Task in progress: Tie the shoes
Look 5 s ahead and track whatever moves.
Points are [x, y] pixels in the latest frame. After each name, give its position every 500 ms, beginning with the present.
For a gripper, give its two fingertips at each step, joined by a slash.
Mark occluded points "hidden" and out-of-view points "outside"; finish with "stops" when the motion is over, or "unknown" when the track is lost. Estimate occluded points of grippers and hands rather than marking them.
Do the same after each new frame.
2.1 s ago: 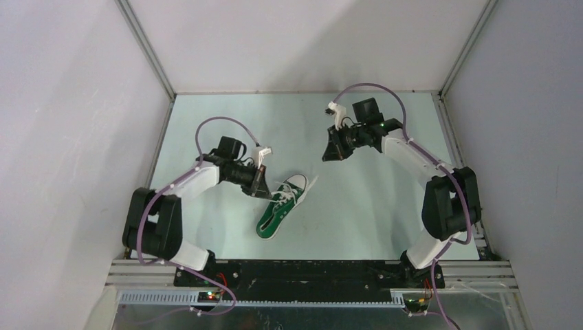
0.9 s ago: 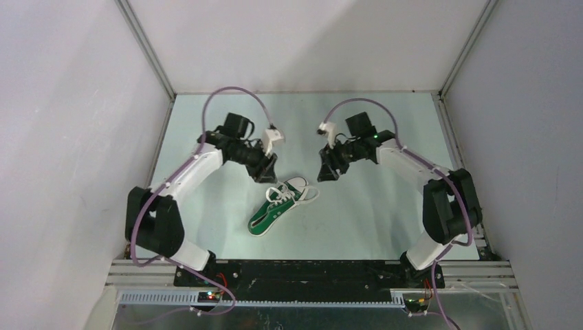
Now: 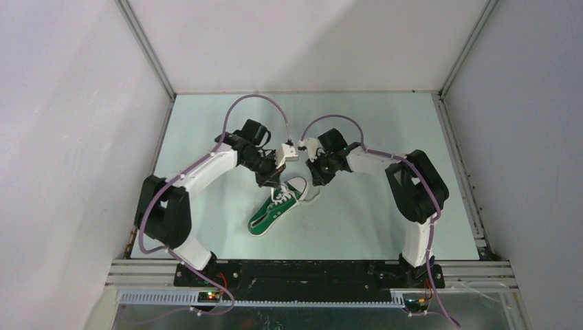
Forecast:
robot's left gripper: [280, 187]/[280, 187] [277, 198]/[277, 198] [287, 201]/[287, 201] [277, 187]/[277, 187] [273, 182]/[273, 182] [274, 182]/[274, 182] [274, 184]/[279, 189] [276, 181]/[282, 188] [272, 187]/[276, 191] stops
robot's right gripper: [314, 184]/[314, 184] [312, 143]/[312, 143] [289, 146]/[290, 146] [315, 148]/[322, 145] [292, 185]/[292, 175] [288, 186]/[288, 183] [282, 168]/[282, 168] [279, 163]/[279, 163] [274, 163]/[274, 163] [287, 166]/[287, 166] [295, 176]/[295, 170]

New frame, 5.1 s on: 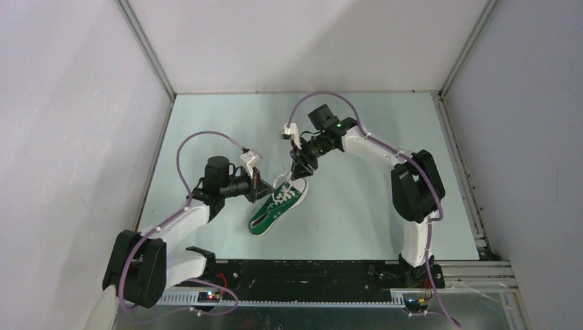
robot's left gripper: [274, 189]/[274, 189] [275, 190]/[275, 190] [275, 189]/[275, 189] [275, 189]/[275, 189] [273, 189]/[274, 189] [271, 183]/[277, 188] [272, 182]/[278, 187] [281, 186]/[285, 194] [281, 178]/[289, 191] [284, 175]/[296, 184] [296, 183]/[297, 188]
robot's right gripper: [291, 178]/[292, 172] [283, 181]/[283, 174] [279, 178]/[278, 172] [279, 185]/[277, 178] [276, 178]/[276, 178] [279, 175]/[279, 175] [272, 175]/[272, 175] [273, 182]/[273, 182] [275, 185]/[275, 185] [276, 178]/[276, 178] [277, 179]/[277, 179]

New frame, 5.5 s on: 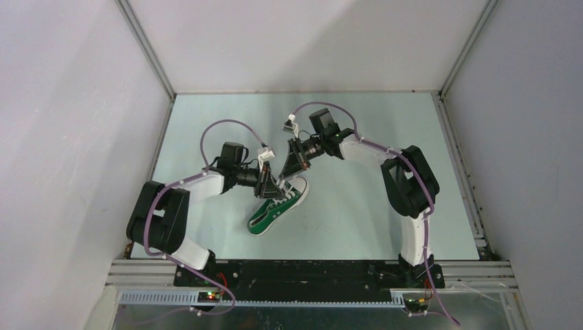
robot's right gripper: [280, 178]/[280, 178] [283, 176]/[283, 176] [285, 174]/[285, 174] [285, 172]/[285, 172] [285, 171]/[285, 171] [285, 170]/[285, 170] [306, 186]/[313, 186] [301, 160]/[303, 161] [289, 148]/[297, 149] [288, 160]/[294, 159] [297, 149]/[303, 147]

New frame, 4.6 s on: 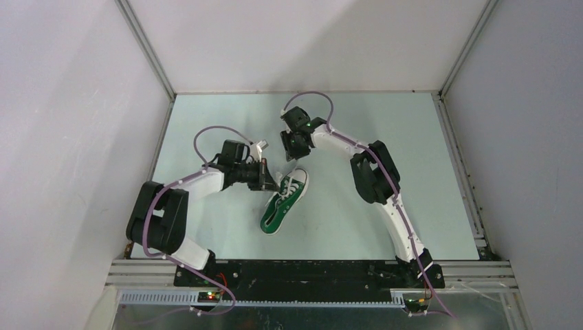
white shoelace: [288, 183] [288, 184] [288, 184] [288, 183] [287, 187] [288, 188] [288, 190] [289, 194] [289, 197] stops
robot's right gripper: [289, 159]/[296, 158] [298, 150]/[304, 148] [296, 155]/[296, 155] [277, 152]/[277, 152] [273, 165]/[273, 165] [278, 176]/[278, 176] [273, 185]/[273, 185] [270, 198]/[270, 198] [288, 220]/[288, 216] [299, 189]/[303, 183] [292, 181]/[294, 172]

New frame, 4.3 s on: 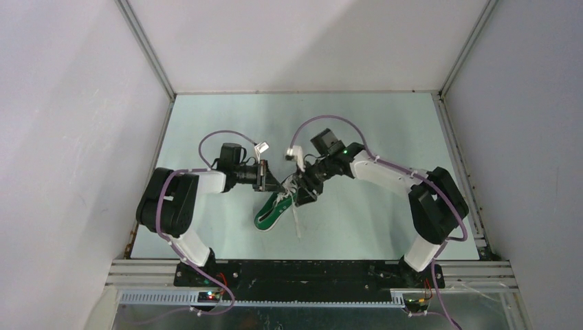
robot's left gripper: [285, 190]/[285, 190] [284, 192]/[284, 192] [282, 194]/[282, 194] [281, 189]/[285, 190] [275, 188]/[285, 189] [241, 171]/[260, 174] [234, 153]/[254, 154] [266, 173]/[277, 178] [277, 187]/[284, 191] [282, 188]/[286, 190] [283, 192]/[286, 193]
robot's right gripper: [296, 204]/[298, 197] [297, 185]/[300, 177] [289, 182]/[289, 176] [290, 182]/[290, 182] stops

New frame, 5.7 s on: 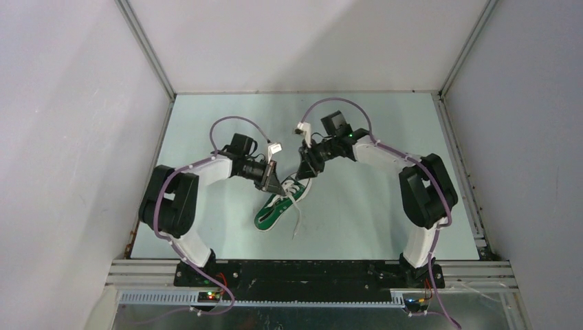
robot's left gripper: [285, 193]/[285, 193] [286, 190]/[286, 190] [282, 189]/[282, 189] [278, 192]/[278, 192] [280, 188]/[280, 188] [279, 189]/[279, 189] [279, 189]/[279, 189] [278, 190]/[279, 190] [276, 178]/[285, 187] [278, 174]/[281, 190] [282, 189]/[282, 191]
robot's right gripper: [296, 178]/[297, 174] [296, 182]/[297, 181] [288, 186]/[288, 185] [284, 185]/[285, 184] [281, 190]/[282, 188] [280, 191]/[281, 189] stops

